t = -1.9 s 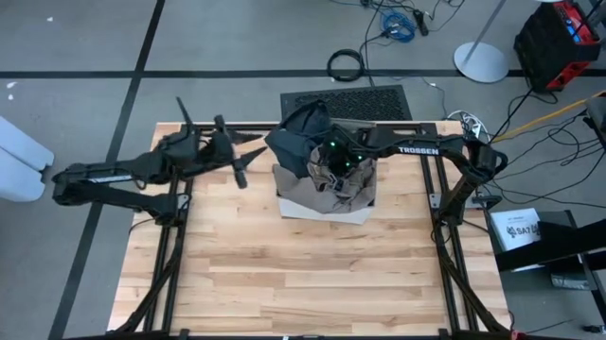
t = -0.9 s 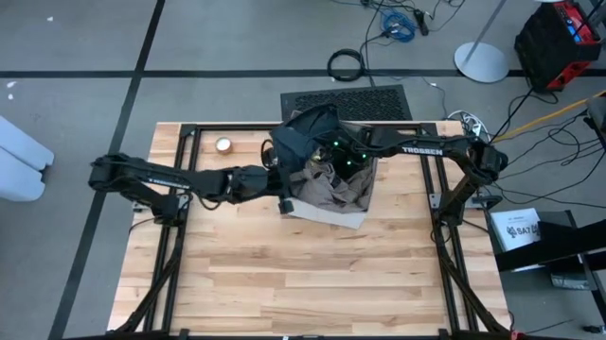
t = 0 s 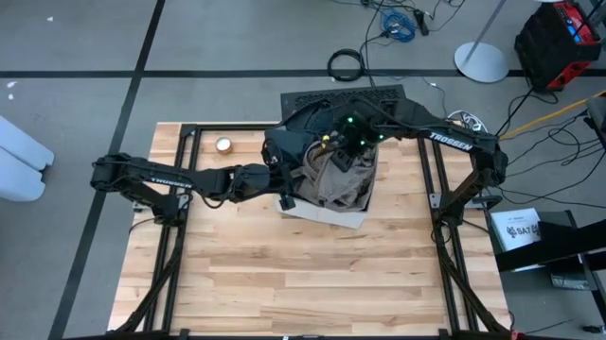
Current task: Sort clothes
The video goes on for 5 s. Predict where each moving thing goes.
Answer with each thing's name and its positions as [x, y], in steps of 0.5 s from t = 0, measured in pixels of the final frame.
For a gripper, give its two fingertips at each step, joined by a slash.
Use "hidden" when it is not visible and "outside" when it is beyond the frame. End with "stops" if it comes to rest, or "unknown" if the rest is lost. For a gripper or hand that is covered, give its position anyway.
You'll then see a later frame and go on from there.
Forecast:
grey garment: [333, 178] [334, 177] [337, 172] [337, 174] [333, 173] [335, 169] [336, 168] [333, 179] [333, 185] [337, 188] [340, 191]
navy blue garment: [305, 132] [305, 132] [306, 131] [308, 131] [312, 131] [311, 131] [309, 133] [309, 136] [309, 139] [315, 143] [324, 150]
robot's left gripper: [301, 165]/[305, 175] [302, 164]/[305, 174] [302, 163]/[305, 173] [302, 162]/[305, 172] [302, 162]/[305, 172] [301, 162]/[305, 172] [301, 162]/[305, 172] [301, 157]/[305, 167] [307, 151]/[312, 162] [321, 162]/[324, 172] [327, 162]/[331, 174]
robot's right gripper: [333, 157]/[340, 149] [346, 153]/[351, 144] [342, 137]/[349, 126] [318, 126]/[323, 118] [346, 177]/[346, 177] [331, 188]/[331, 188] [325, 140]/[325, 140] [316, 163]/[316, 163] [327, 176]/[327, 176] [330, 186]/[330, 186] [346, 195]/[346, 195]

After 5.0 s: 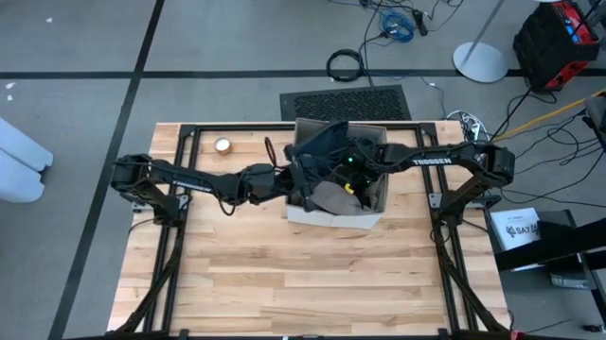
grey garment: [340, 191] [344, 190] [347, 188] [347, 185] [344, 183] [342, 181] [341, 180] [340, 188] [340, 188] [340, 183] [337, 174]
navy blue garment: [324, 150] [317, 146] [312, 144] [312, 144] [314, 144] [316, 145] [316, 146] [318, 154] [322, 154] [326, 149] [319, 142]
white fabric bin: [337, 174] [338, 174] [338, 174] [338, 174] [338, 174] [338, 174] [338, 174] [338, 174] [340, 169] [341, 161] [335, 156]
robot's left gripper: [327, 162]/[331, 174] [327, 169]/[330, 180] [325, 168]/[328, 179] [324, 170]/[327, 181] [321, 176]/[323, 188] [301, 168]/[304, 181] [275, 158]/[279, 170] [277, 166]/[280, 177] [291, 164]/[294, 176] [320, 167]/[323, 177] [315, 156]/[319, 167]
robot's right gripper: [346, 195]/[346, 195] [342, 186]/[342, 186] [334, 178]/[335, 170] [334, 158]/[336, 146] [308, 121]/[310, 108] [316, 114]/[316, 100] [315, 114]/[315, 113] [345, 150]/[345, 150] [346, 185]/[346, 185] [352, 171]/[352, 171] [341, 169]/[341, 169]

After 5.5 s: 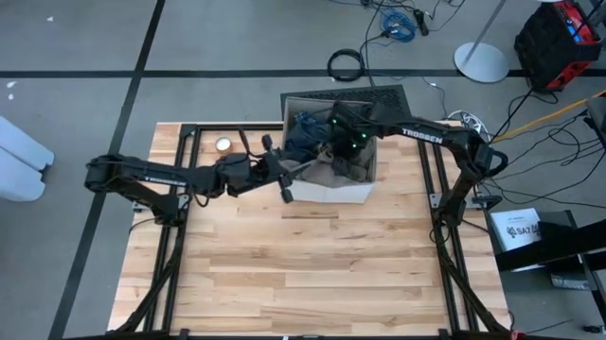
navy blue garment: [312, 136] [312, 135] [314, 133] [315, 130] [316, 127] [315, 126] stops
robot's left gripper: [306, 153]/[310, 164] [297, 148]/[301, 160] [288, 144]/[292, 156] [272, 146]/[276, 158] [245, 153]/[249, 163] [238, 162]/[242, 171] [240, 178]/[243, 187] stops
robot's right gripper: [336, 161]/[338, 156] [340, 153]/[344, 142] [350, 140]/[355, 128] [379, 141]/[383, 127] [381, 175]/[382, 162] [371, 186]/[372, 176] [369, 191]/[369, 180] [373, 202]/[370, 190] [377, 211]/[372, 199] [371, 206]/[370, 193] [370, 212]/[370, 200]

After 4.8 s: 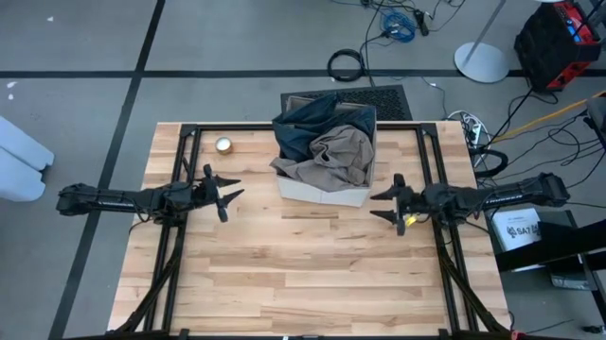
robot's right gripper: [370, 210]/[370, 198] [376, 208]/[376, 195] [381, 208]/[380, 194] [378, 214]/[377, 200] stops

